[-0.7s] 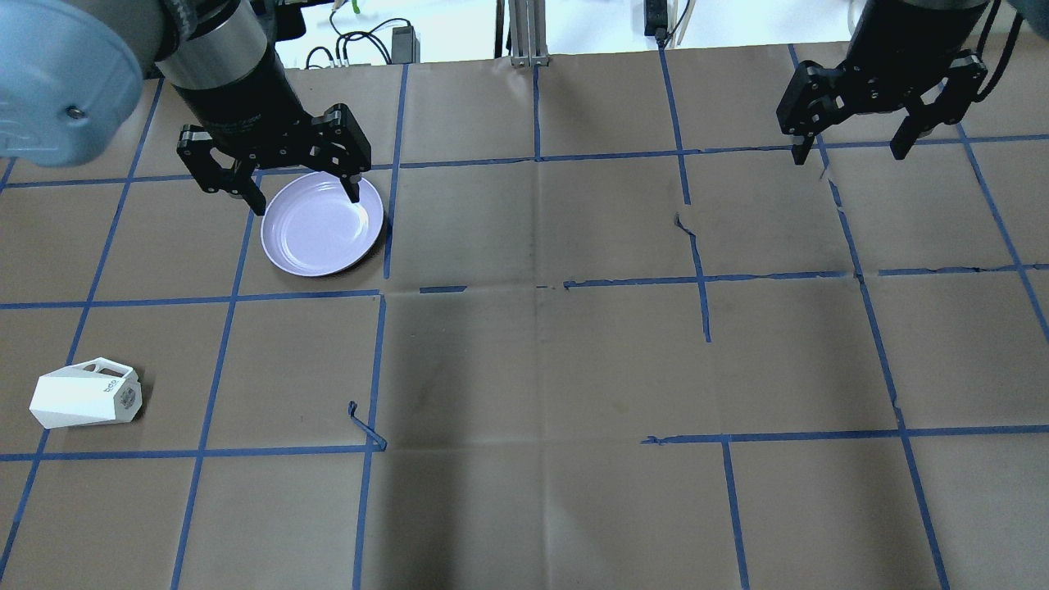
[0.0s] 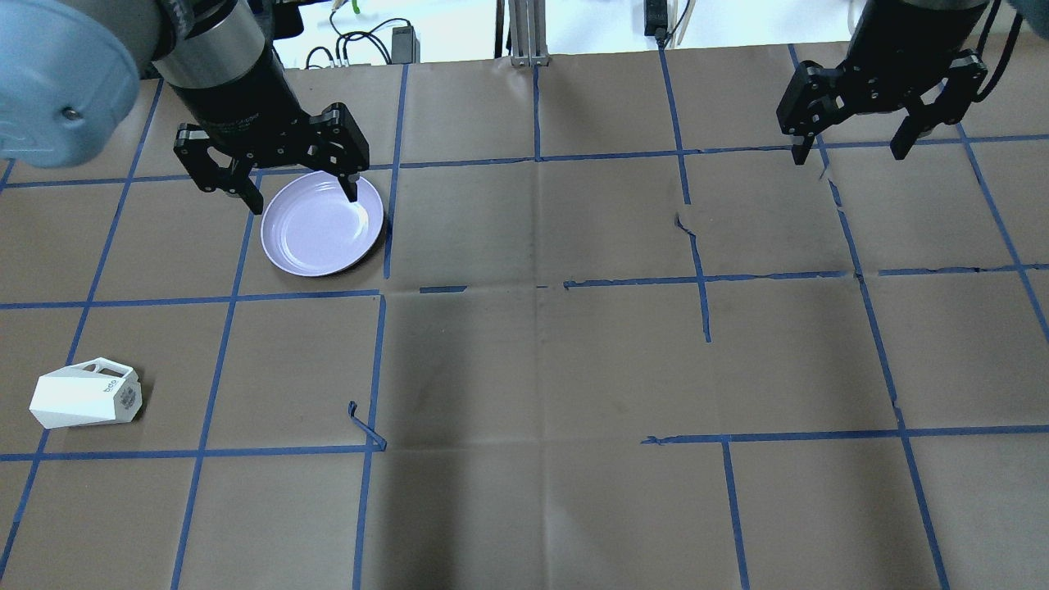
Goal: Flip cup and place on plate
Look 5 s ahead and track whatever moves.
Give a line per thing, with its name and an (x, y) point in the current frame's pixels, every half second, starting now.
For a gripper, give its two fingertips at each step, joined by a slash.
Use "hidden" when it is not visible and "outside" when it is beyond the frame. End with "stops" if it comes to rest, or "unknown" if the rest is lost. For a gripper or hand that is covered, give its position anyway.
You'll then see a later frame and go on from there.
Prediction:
white faceted cup: (87, 395) (87, 395) (87, 395) (87, 395) (87, 395) (87, 395) (87, 395) (87, 395) (87, 395) (64, 379) (33, 357)
robot's left gripper: (264, 206)/(350, 195) (172, 206)/(258, 198) outside/(27, 247) outside outside outside (34, 399)/(18, 392) (62, 399)/(32, 388) (63, 388)/(43, 380) (48, 377)/(46, 377) outside

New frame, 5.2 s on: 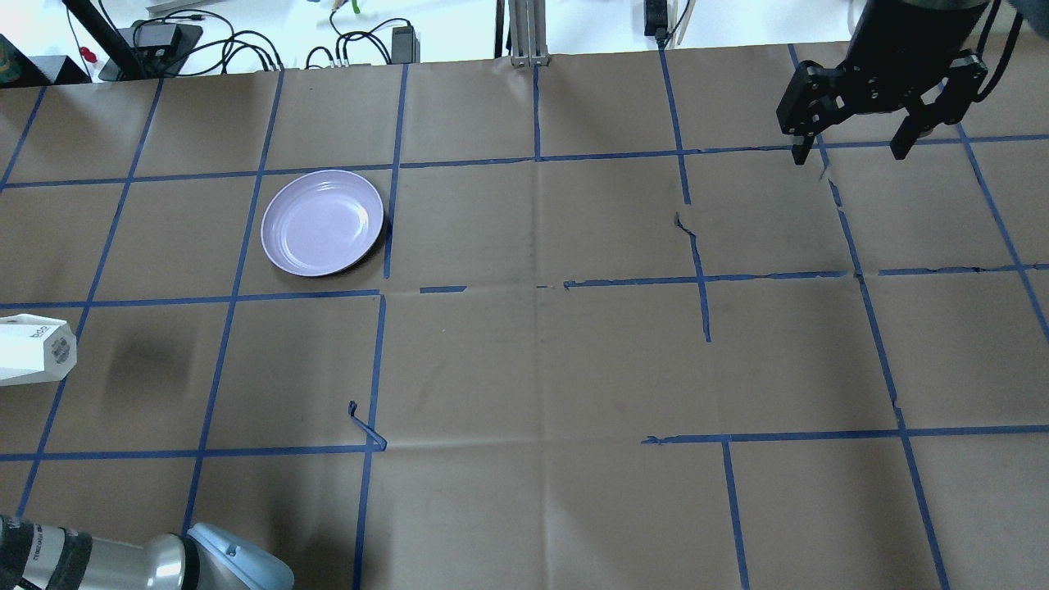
white faceted cup: (23, 351) (31, 306) (72, 247) (181, 180) (231, 194) (280, 208) (305, 215) stops
robot's left gripper: outside outside (81, 183)/(83, 182) (230, 127)/(233, 127) (279, 141)/(282, 141) (315, 183)/(318, 183) (323, 197)/(326, 197) (291, 178)/(330, 178) (242, 165)/(315, 164) (273, 182)/(356, 180) (279, 200)/(365, 196)

